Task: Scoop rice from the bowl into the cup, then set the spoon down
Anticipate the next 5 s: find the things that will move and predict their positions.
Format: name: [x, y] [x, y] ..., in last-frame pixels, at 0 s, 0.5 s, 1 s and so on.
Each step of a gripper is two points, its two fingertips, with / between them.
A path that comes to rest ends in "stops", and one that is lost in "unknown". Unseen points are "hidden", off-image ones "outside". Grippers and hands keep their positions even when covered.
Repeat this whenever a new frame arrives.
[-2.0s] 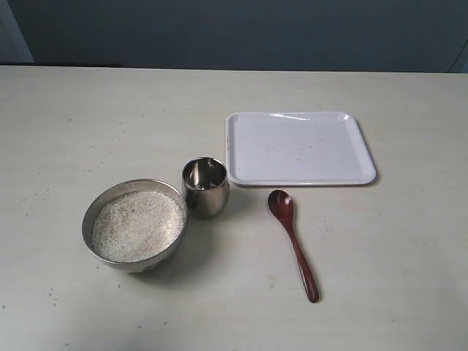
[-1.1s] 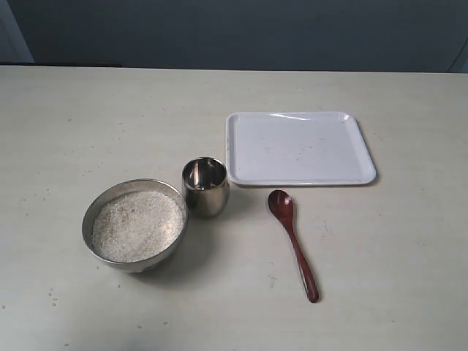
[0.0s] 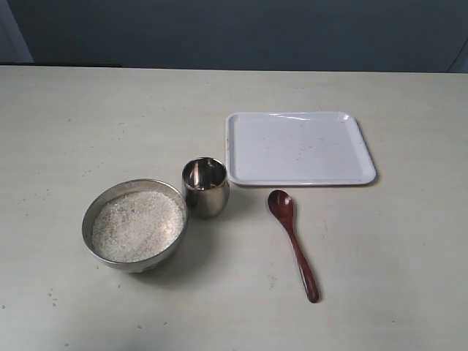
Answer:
dark red wooden spoon: [294, 242] [294, 242] [294, 242] [294, 242] [294, 242] [294, 242] [292, 242] [287, 227] [271, 180] [211, 181] [195, 201]
robot's right gripper: outside [309, 234]/[309, 234] [304, 284]/[304, 284] [294, 266]/[308, 262] [285, 259]/[309, 251] [288, 256]/[303, 250] [287, 284]/[317, 274] [309, 298]/[321, 293] [326, 231]/[336, 221] [247, 187]/[248, 171] [234, 209]/[233, 195]

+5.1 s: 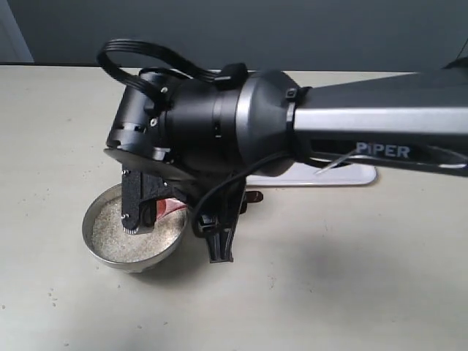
dark red wooden spoon: [196, 204] [189, 219] [180, 226] [173, 230] [168, 220] [202, 185] [235, 158] [260, 165] [251, 164] [242, 162] [246, 161]
robot's right gripper: [236, 210]/[235, 196] [232, 217]/[230, 203] [226, 222]/[223, 208] [213, 233]/[212, 218] [204, 233]/[203, 218] [218, 208]/[221, 194] [279, 190]/[283, 177] [296, 184]/[300, 171] [288, 174]/[291, 161] [283, 179]/[286, 165] [290, 175]/[292, 162]

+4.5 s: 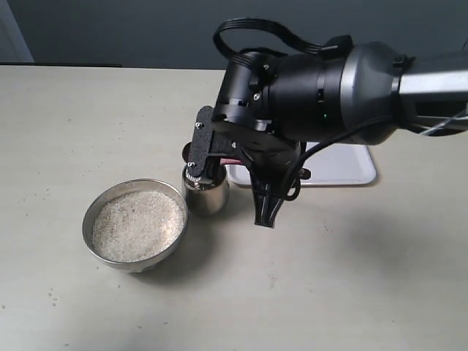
dark red wooden spoon: [242, 162] [246, 161] [245, 161] [241, 160] [242, 155] [247, 160] [269, 146] [294, 127] [310, 146] [308, 137] [305, 137]
robot's right gripper: [283, 179]/[286, 165] [290, 175]/[292, 162] [290, 172]/[292, 158] [282, 165]/[283, 152] [284, 158]/[285, 145] [290, 167]/[291, 153] [293, 170]/[295, 157] [333, 161]/[342, 153] [332, 180]/[339, 173] [332, 159]/[339, 151] [326, 165]/[332, 157]

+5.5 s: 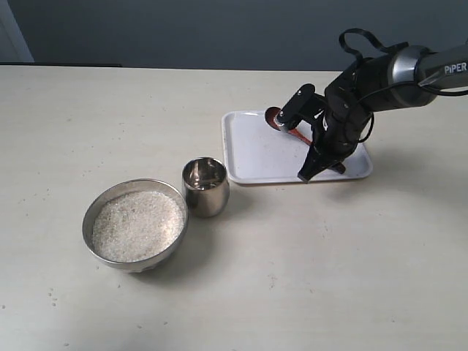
robot's right gripper: [323, 164]/[330, 156] [321, 170]/[337, 153] [354, 124]/[358, 121] [440, 92]/[441, 92] outside outside outside outside stops

